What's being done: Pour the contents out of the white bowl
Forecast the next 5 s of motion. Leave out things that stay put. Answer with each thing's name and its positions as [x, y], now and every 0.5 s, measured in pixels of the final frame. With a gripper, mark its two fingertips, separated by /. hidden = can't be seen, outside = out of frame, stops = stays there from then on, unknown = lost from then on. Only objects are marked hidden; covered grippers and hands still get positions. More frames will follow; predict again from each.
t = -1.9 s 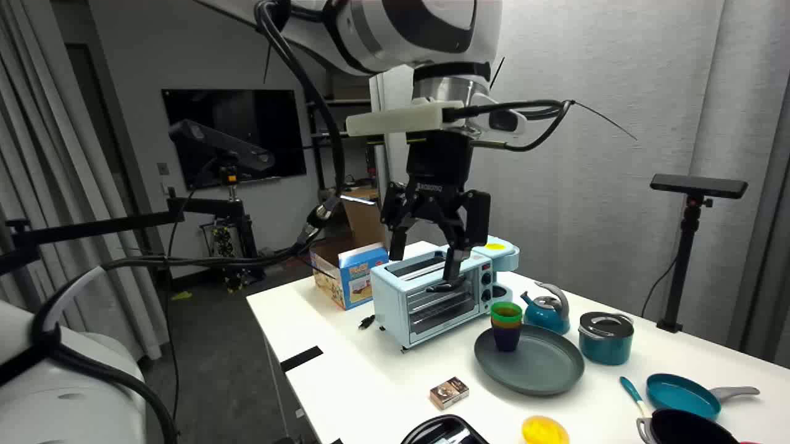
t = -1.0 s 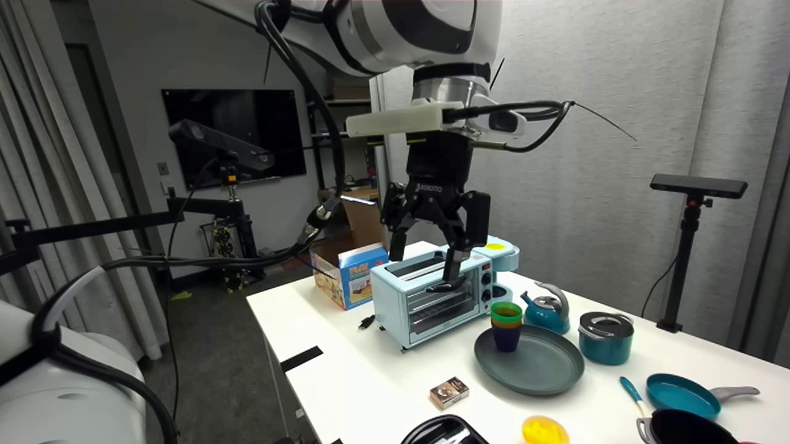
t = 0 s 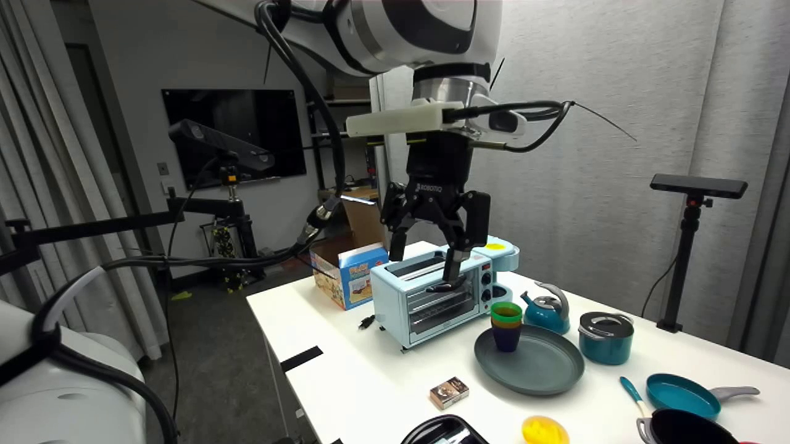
gripper: [448, 280]/[398, 262] [448, 280]/[398, 262] [448, 280]/[398, 262] [448, 280]/[398, 262] [452, 284]/[402, 265] [483, 297]/[433, 278] [507, 317]/[459, 299] [510, 325]/[465, 307] [513, 331]/[468, 312] [521, 358]/[477, 336] [520, 383]/[478, 358]

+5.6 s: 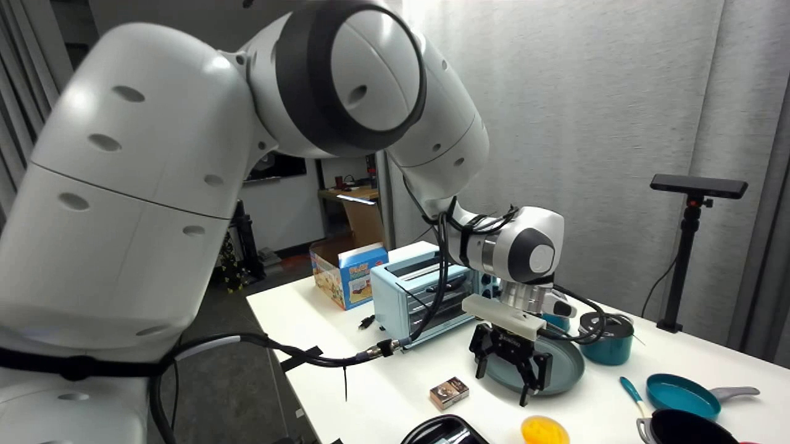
white bowl: [546, 435] [546, 435] [546, 435] [545, 435] [540, 432] [536, 432] [536, 432] [533, 429] [535, 424] [539, 416] [541, 406]
yellow toy fries: [543, 433] [543, 433] [543, 433] [543, 433] [539, 432] [535, 432] [535, 432] [533, 430] [534, 424] [538, 416] [540, 406]
gripper: [521, 403]/[481, 378] [530, 414]/[490, 388] [531, 421]/[492, 394] [528, 423]/[490, 395] [527, 421]/[494, 396] [536, 421]/[499, 392] [538, 423]/[503, 391] [528, 421]/[507, 400] [520, 411]/[516, 408] [525, 404]/[524, 403] [524, 394]/[523, 393]

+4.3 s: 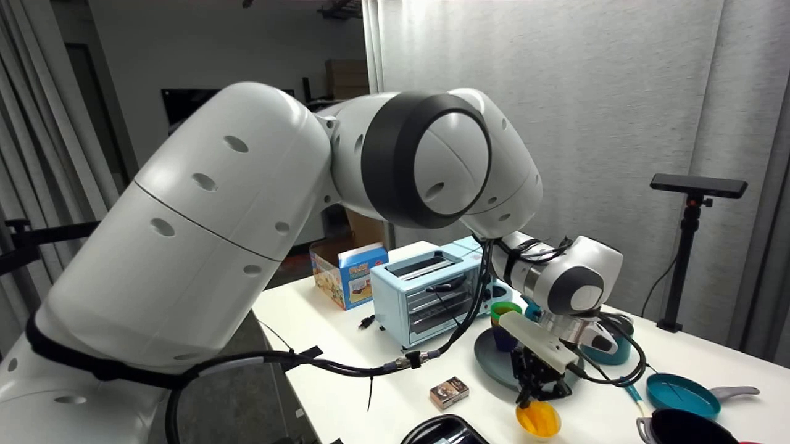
white bowl: [538, 421] [540, 411] [548, 403] [567, 406] [571, 417] stops
yellow toy fries: [537, 421] [539, 411] [547, 403] [567, 406] [570, 417] stops
gripper: [522, 407]/[520, 405] [524, 401]/[523, 400] [529, 387]/[528, 386] [550, 391]/[548, 390] [554, 398]/[553, 397] stops

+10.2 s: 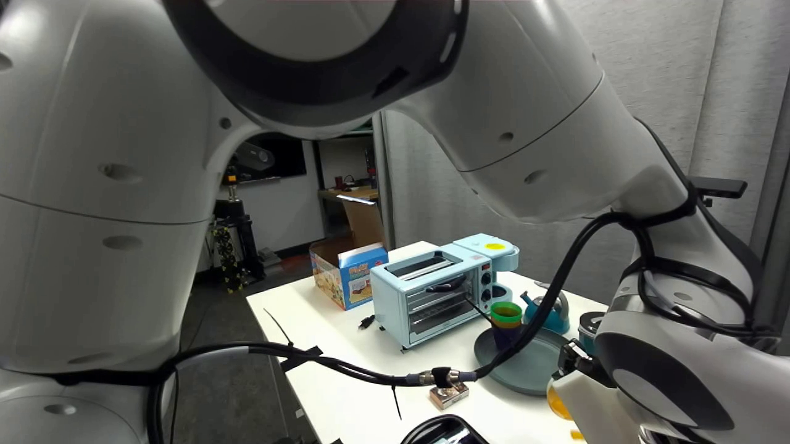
white bowl: [573, 396] [581, 409] [589, 421] [594, 429] [571, 394] [554, 391] [533, 396] [527, 407] [525, 412] stops
gripper: [556, 379]/[555, 377] [558, 381]/[557, 379] [561, 385]/[560, 383] [577, 417]/[575, 415] [549, 364]/[547, 363] [535, 376]/[533, 375] [512, 386]/[510, 385] [506, 396]/[504, 395] [512, 406]/[511, 405] [522, 406]/[500, 394] [535, 375]/[494, 358]

